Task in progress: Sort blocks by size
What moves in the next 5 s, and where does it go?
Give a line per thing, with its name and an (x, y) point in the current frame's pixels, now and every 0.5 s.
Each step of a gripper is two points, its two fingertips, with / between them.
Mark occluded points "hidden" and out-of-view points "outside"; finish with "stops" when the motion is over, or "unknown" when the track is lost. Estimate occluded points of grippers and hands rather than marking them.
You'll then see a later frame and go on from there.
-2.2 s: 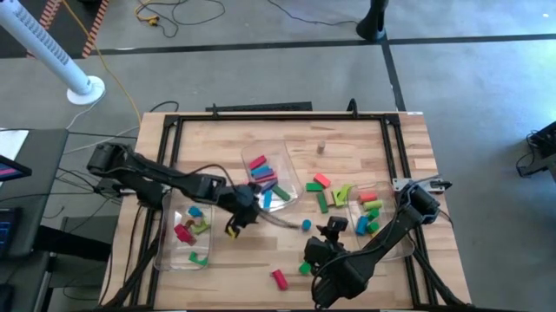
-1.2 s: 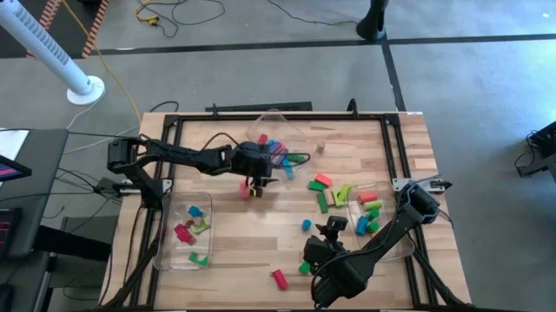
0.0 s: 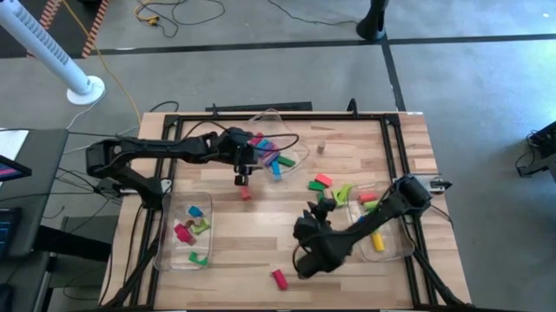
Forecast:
clear bin of flat blocks: (274, 145) (274, 145) (274, 145) (273, 141) (272, 137) (264, 132) (258, 128) stops
robot's left gripper: (263, 158)/(262, 168) (256, 155)/(255, 165) (250, 167)/(249, 177) (245, 178)/(243, 189) (238, 184)/(236, 195) (233, 187)/(231, 198) (227, 191)/(226, 201) (237, 199)/(234, 209) (249, 207)/(246, 217) (259, 216)/(255, 226) (264, 217)/(261, 227)
robot's right gripper: (305, 209)/(309, 201) (283, 204)/(285, 195) (269, 195)/(270, 186) (272, 185)/(272, 176) (280, 175)/(282, 167) (287, 163)/(290, 155) (286, 182)/(287, 173) (292, 215)/(293, 205) (308, 243)/(307, 231) (318, 237)/(319, 226) (315, 215)/(319, 205)

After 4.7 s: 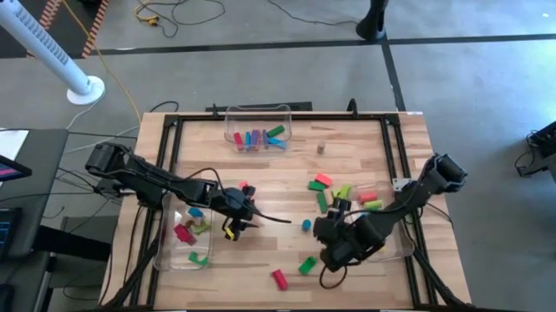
clear bin of cylinders: (381, 222) (381, 222) (381, 221) (382, 220) (377, 218) (371, 215) (371, 215) (374, 214) stops
robot's right gripper: (320, 229)/(322, 218) (321, 209)/(326, 201) (320, 207)/(326, 200) (320, 210)/(327, 202) (311, 202)/(319, 193) (314, 202)/(321, 193) (324, 207)/(332, 199) (328, 212)/(336, 204) (310, 198)/(315, 187) (307, 187)/(309, 177) (307, 192)/(308, 182)

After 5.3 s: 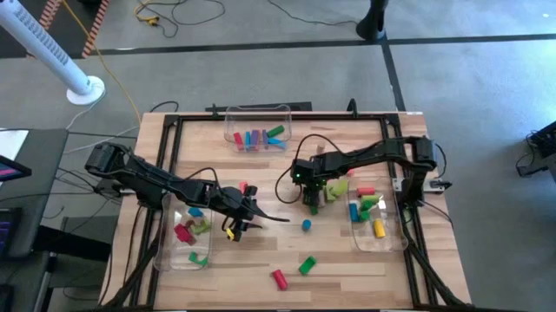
coral rectangular block: (347, 171) hidden hidden hidden hidden hidden (377, 153) stops
robot's left gripper: (266, 217)/(262, 227) (265, 217)/(262, 227) (265, 217)/(262, 227) (264, 217)/(261, 227) (264, 217)/(261, 227) (266, 216)/(262, 226) (269, 215)/(265, 225) (279, 214)/(275, 224) (282, 201)/(281, 213) (284, 199)/(284, 211) (285, 204)/(284, 209)
robot's right gripper: (309, 191)/(311, 181) (308, 191)/(310, 180) (314, 187)/(316, 176) (319, 188)/(321, 178) (322, 188)/(323, 182) (319, 190)/(320, 185) (303, 199)/(303, 193) (295, 214)/(295, 209) (289, 206)/(290, 200) (284, 206)/(285, 200) (284, 206)/(284, 200)

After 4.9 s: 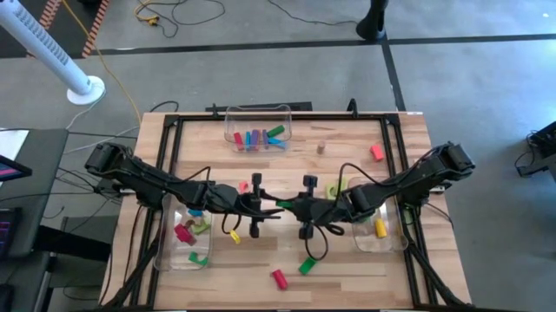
green rectangular block: (284, 204) (284, 204) (281, 204) (268, 154) (258, 114) (261, 119) (256, 123) hidden hidden (246, 127) (246, 127)
robot's left gripper: (285, 203)/(284, 210) (285, 205)/(284, 209) (280, 202)/(279, 206) (267, 154)/(268, 157) (260, 111)/(261, 114) (264, 116)/(265, 119) (258, 116)/(261, 121) (264, 117)/(268, 125) (258, 154)/(258, 165) (232, 205)/(226, 217) (233, 225)/(228, 236)
robot's right gripper: (284, 206)/(284, 200) (284, 206)/(284, 200) (290, 203)/(292, 190) (296, 208)/(299, 194) (298, 218)/(301, 204) (298, 219)/(301, 205) (298, 219)/(301, 205) (303, 213)/(306, 200) (314, 200)/(319, 188) (314, 194)/(320, 182) (318, 180)/(325, 169)

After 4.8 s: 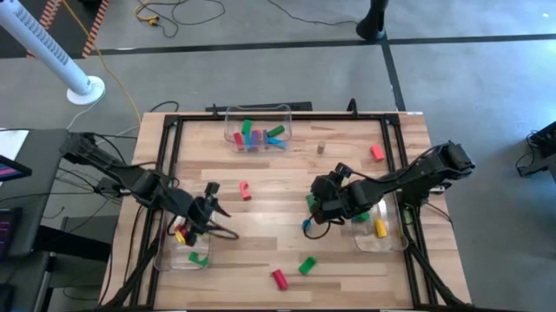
red cylinder: (280, 279) (280, 279) (280, 279) (280, 279) (280, 279) (280, 279) (280, 279) (282, 279) (282, 279) (283, 279) (277, 266)
robot's left gripper: (230, 217)/(225, 228) (237, 228)/(232, 239) (244, 217)/(242, 229) (254, 248)/(248, 258) (274, 263)/(266, 271) (280, 266)/(269, 277) (283, 267)/(272, 277) (284, 272)/(274, 282) (283, 274)/(276, 281) (283, 273)/(277, 279) (281, 266)/(276, 271)
robot's right gripper: (315, 186)/(322, 175) (323, 172)/(330, 162) (317, 183)/(322, 174) (315, 201)/(319, 192) (315, 212)/(318, 203) (314, 236)/(317, 226) (312, 233)/(315, 223) (312, 236)/(315, 226) (312, 236)/(315, 226) (312, 236)/(315, 225) (314, 240)/(316, 230)

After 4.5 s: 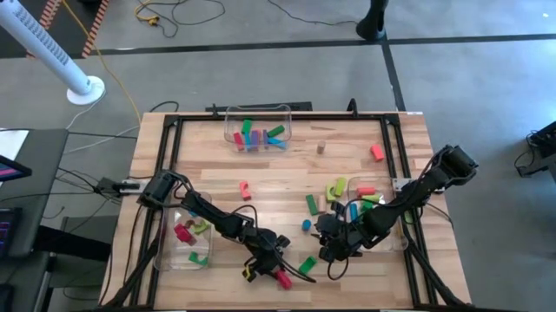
red cylinder: (283, 279) (277, 266) (270, 253) (264, 242) (271, 242) stops
robot's left gripper: (283, 273)/(277, 279) (281, 266)/(276, 271) (274, 250)/(269, 256) (262, 234)/(257, 242) (269, 237)/(264, 244) stops
robot's right gripper: (312, 236)/(315, 225) (314, 240)/(316, 230) (306, 254)/(305, 241) (297, 252)/(296, 240) (288, 255)/(288, 238) (275, 253)/(276, 240) (276, 251)/(277, 240) (276, 252)/(277, 242) (275, 256)/(275, 244) (275, 254)/(275, 243) (275, 252)/(275, 243)

